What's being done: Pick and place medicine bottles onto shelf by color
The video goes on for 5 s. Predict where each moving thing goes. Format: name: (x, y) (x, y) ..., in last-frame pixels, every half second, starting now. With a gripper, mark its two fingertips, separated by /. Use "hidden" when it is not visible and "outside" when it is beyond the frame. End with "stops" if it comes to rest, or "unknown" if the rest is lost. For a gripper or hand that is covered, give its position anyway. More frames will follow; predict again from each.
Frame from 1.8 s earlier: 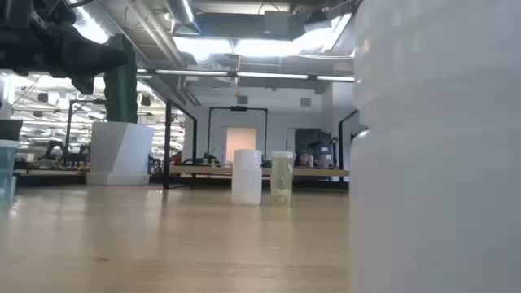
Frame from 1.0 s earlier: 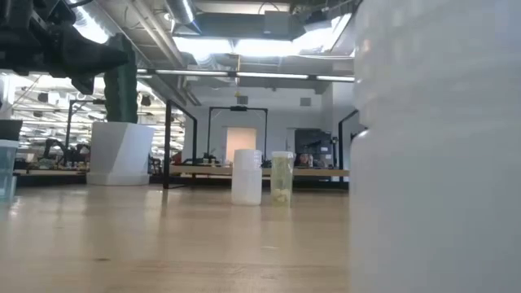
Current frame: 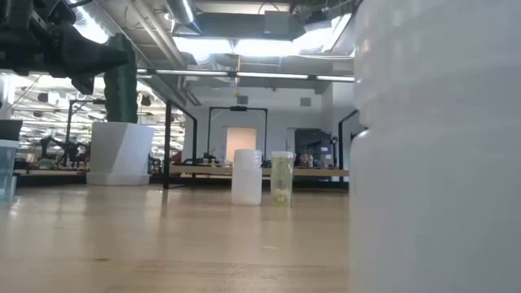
robot's left gripper: (129, 59)/(129, 59) (129, 59)/(129, 59) (129, 59)/(129, 59) (130, 49)/(130, 49) outside outside outside outside (187, 7)/(187, 7) (185, 2)/(185, 2) outside
robot's right gripper: (415, 67)/(413, 68) (415, 11)/(415, 11) (400, 26)/(400, 26) (405, 12)/(404, 14) (394, 14)/(390, 26) (404, 3)/(388, 25) (489, 20)/(451, 47) outside/(489, 86) outside/(498, 98) outside/(510, 93) outside/(507, 93)

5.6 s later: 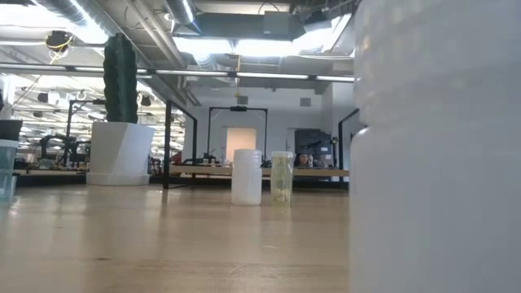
robot's right gripper: outside/(503, 91) outside/(500, 83) outside/(483, 88) outside/(476, 86) outside/(514, 113) outside outside outside outside outside (479, 83)/(458, 96)

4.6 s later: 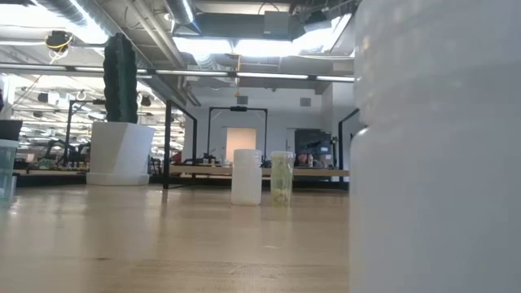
white bottle with yellow label: hidden hidden hidden hidden (314, 115) (314, 128) (313, 138) (313, 139) (313, 144) (313, 152) (313, 156)
robot's left gripper: outside outside outside (190, 16)/(190, 16) (201, 35)/(201, 35) (209, 62)/(209, 62) (210, 68)/(210, 68) stops
robot's right gripper: outside (447, 63)/(431, 78) (324, 18)/(325, 29) (307, 74)/(310, 77) (310, 114)/(311, 116) (311, 134)/(311, 134) (311, 134)/(312, 135) (311, 134)/(311, 135) (308, 138)/(310, 139) (312, 150)/(312, 151) (311, 151)/(312, 152)

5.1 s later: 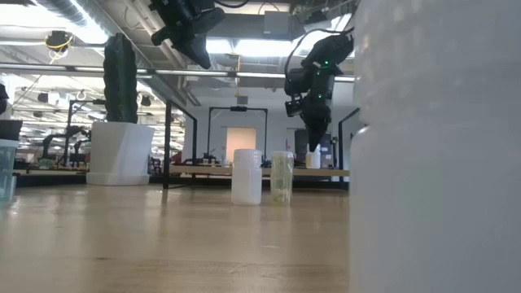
robot's left gripper: (209, 68)/(209, 68) (210, 68)/(210, 68) (209, 68)/(209, 68) (209, 68)/(209, 68) (210, 68)/(210, 68) (209, 68)/(209, 68) (209, 68)/(210, 68) (213, 68)/(213, 68) (203, 14)/(203, 14) outside (65, 4)/(65, 4)
robot's right gripper: (311, 151)/(312, 152) (311, 151)/(312, 152) (311, 151)/(312, 152) (311, 151)/(312, 152) (313, 137)/(314, 139) (310, 78)/(311, 88) (317, 14)/(308, 28) outside/(315, 12) (350, 1)/(341, 18) (336, 27)/(324, 40) (326, 6)/(310, 27)

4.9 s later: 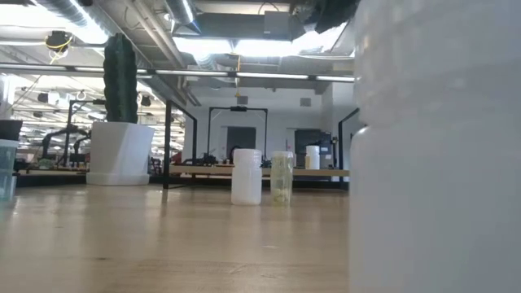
robot's left gripper: (83, 6)/(83, 6) outside outside outside outside outside (26, 34)/outside (4, 95)/outside (15, 132)/outside (23, 159)/outside (20, 169)/outside
robot's right gripper: (332, 11)/(317, 31) (313, 16)/(296, 39) (304, 38)/(288, 58) stops

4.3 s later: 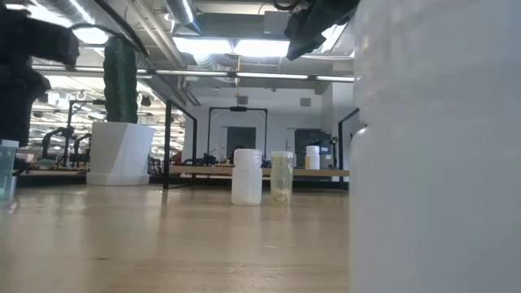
translucent blue pill bottle: (3, 170) (3, 170) (3, 170) (3, 170) (7, 169) (11, 161) (40, 81) (132, 33) (194, 27) (231, 43) (242, 72)
robot's left gripper: (21, 150)/outside (21, 169)/outside (16, 170)/outside (13, 170)/outside (8, 171)/outside (13, 163)/(4, 162) (46, 85)/(40, 78) (139, 30)/(138, 22) (204, 13)/(206, 9) (239, 48)/(240, 46) (255, 92)/(256, 91)
robot's right gripper: (304, 37)/(288, 58) (304, 37)/(288, 58) (304, 37)/(288, 58) (304, 37)/(288, 58) (304, 37)/(288, 58) (300, 34)/(284, 55) (296, 25)/(282, 47) outside outside/(320, 1) outside/(322, 7) (322, 31)/(332, 35)

